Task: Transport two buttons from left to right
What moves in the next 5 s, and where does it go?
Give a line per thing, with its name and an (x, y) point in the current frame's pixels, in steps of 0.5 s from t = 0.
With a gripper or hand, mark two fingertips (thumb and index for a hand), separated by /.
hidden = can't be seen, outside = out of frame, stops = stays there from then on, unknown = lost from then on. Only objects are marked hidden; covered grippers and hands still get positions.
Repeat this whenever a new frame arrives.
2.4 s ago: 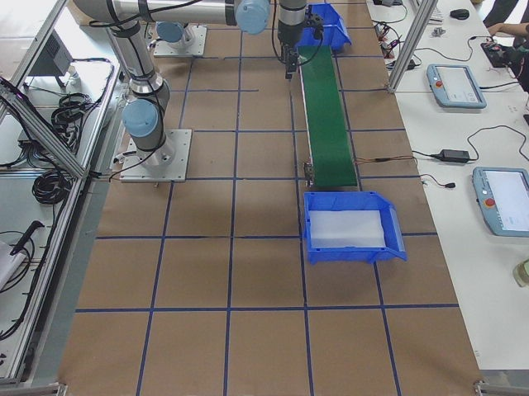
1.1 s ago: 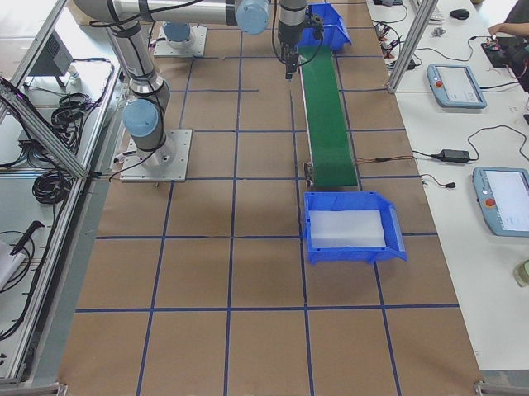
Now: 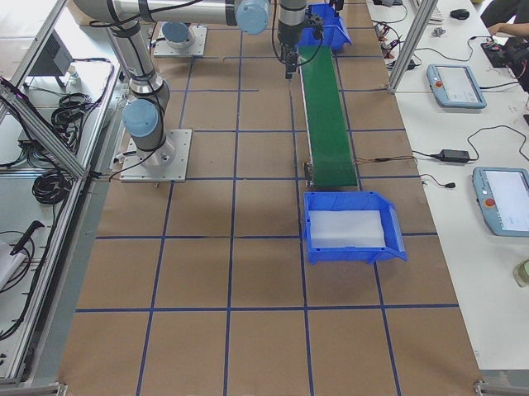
yellow push button: hidden hidden hidden hidden hidden hidden hidden hidden (320, 39) (320, 49) (320, 58)
robot's left gripper: (330, 7)/(335, 16) (331, 13)/(336, 23) (331, 18)/(336, 28) (329, 24)/(334, 34) (328, 27)/(331, 34) (328, 22)/(330, 27) (325, 2)/(327, 6) (323, 4)/(326, 9) (323, 36)/(326, 41) (322, 50)/(325, 55) (323, 56)/(326, 61)

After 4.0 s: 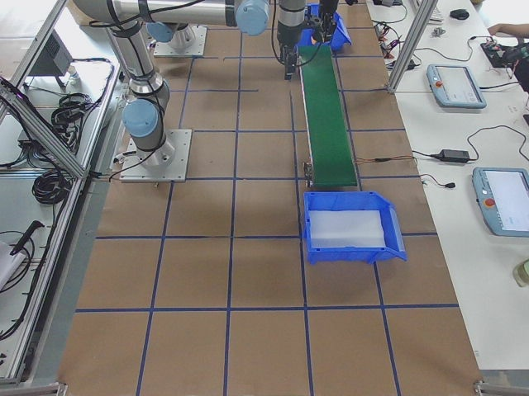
yellow push button: (320, 39) (320, 48) (320, 58) (320, 64) (320, 67) (321, 69) (321, 71) (321, 72) (322, 75) stops
robot's left gripper: (323, 35)/(326, 40) (322, 50)/(325, 55) (323, 56)/(326, 61) (322, 52)/(328, 62) (327, 33)/(333, 44) (326, 5)/(331, 15) outside/(324, 5) outside/(318, 6) (315, 3)/(316, 12) (312, 11)/(313, 19) (310, 15)/(310, 23)

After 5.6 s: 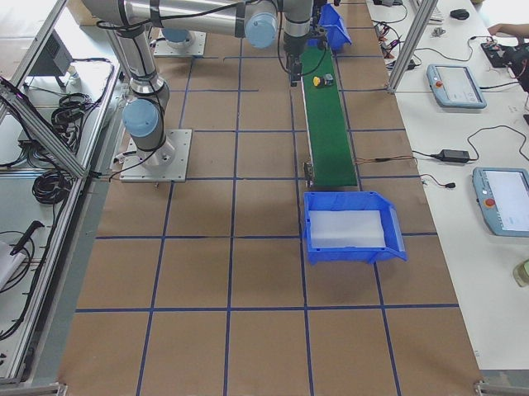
yellow push button: (323, 81) (323, 83) (323, 85) (324, 87) (324, 88) (324, 91) (325, 93) (324, 95) (323, 97) stops
robot's left gripper: (313, 19)/(313, 27) (312, 21)/(312, 29) (311, 24)/(311, 31) (311, 25)/(311, 30) (312, 18)/(312, 22) (312, 3)/(312, 7) outside (315, 6)/(316, 10) (322, 27)/(324, 31) (325, 37)/(326, 41) (324, 36)/(327, 45)
robot's right gripper: (289, 69)/(293, 85) (288, 64)/(292, 81) (296, 63)/(298, 79) (309, 64)/(311, 80) (326, 69)/(326, 85) (333, 74)/(334, 89) (334, 78)/(335, 93) (333, 86)/(336, 93) (335, 92)/(335, 92) (334, 88)/(337, 96) (325, 84)/(335, 97)

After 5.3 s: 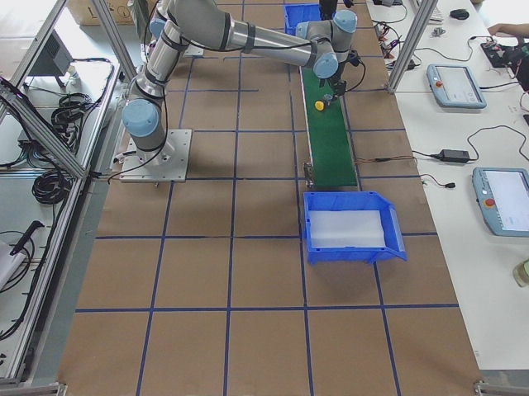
yellow push button: (324, 102) (325, 105) (326, 107) (328, 109) (339, 121) (339, 146) (334, 175) (330, 204) (329, 218) (330, 223) (331, 227)
robot's left gripper: (323, 29)/(328, 39) (315, 4)/(320, 15) outside outside outside stops
robot's right gripper: (321, 87)/(333, 99) (321, 92)/(334, 104) (323, 98)/(331, 105) (327, 103)/(333, 108) (344, 113)/(350, 120) (351, 137)/(355, 146) (345, 173)/(348, 183) (336, 200)/(339, 211) (337, 213)/(340, 224) (337, 216)/(340, 227) (337, 219)/(340, 229)

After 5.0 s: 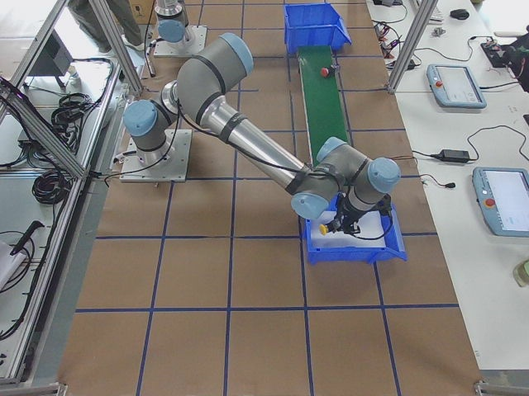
red push button: (329, 71) (329, 73) (330, 74) (330, 76) (330, 77) (331, 80) (331, 82) hidden hidden hidden hidden
robot's right gripper: (337, 219)/(340, 229) (337, 220)/(340, 230) (337, 220)/(340, 231) (338, 220)/(341, 231) (338, 219)/(341, 231) (339, 218)/(343, 230) (349, 199)/(354, 214) (356, 156)/(367, 174) (348, 122)/(363, 140) (340, 94)/(355, 112) (337, 77)/(351, 91)

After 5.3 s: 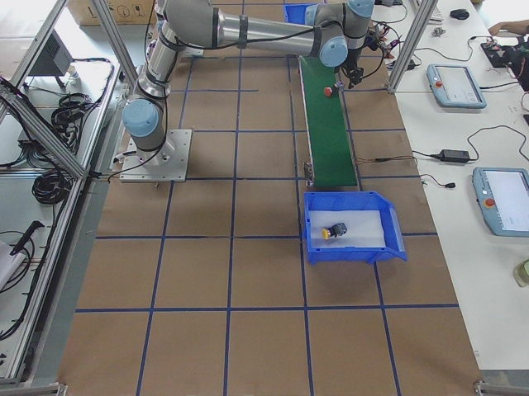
red push button: (333, 89) (333, 92) (334, 94) (334, 96) (335, 98) (339, 111) (344, 128) (349, 146) (352, 168) (355, 192) (358, 215)
human hand: (495, 34)/(491, 35) (504, 33)/(499, 32) (508, 33)/(504, 33) (510, 32)/(506, 34) (510, 32)/(506, 33) (511, 32)/(507, 33) (512, 32)/(508, 32) (513, 31)/(509, 31) (512, 33)/(508, 32) stops
robot's right gripper: (337, 73)/(350, 87) (339, 78)/(351, 92) (339, 81)/(349, 96) (338, 81)/(348, 95) (338, 87)/(346, 97) (343, 94)/(348, 98) (353, 106)/(358, 111) (357, 136)/(363, 141) (358, 173)/(365, 180) (364, 198)/(370, 205) (367, 210)/(373, 218)

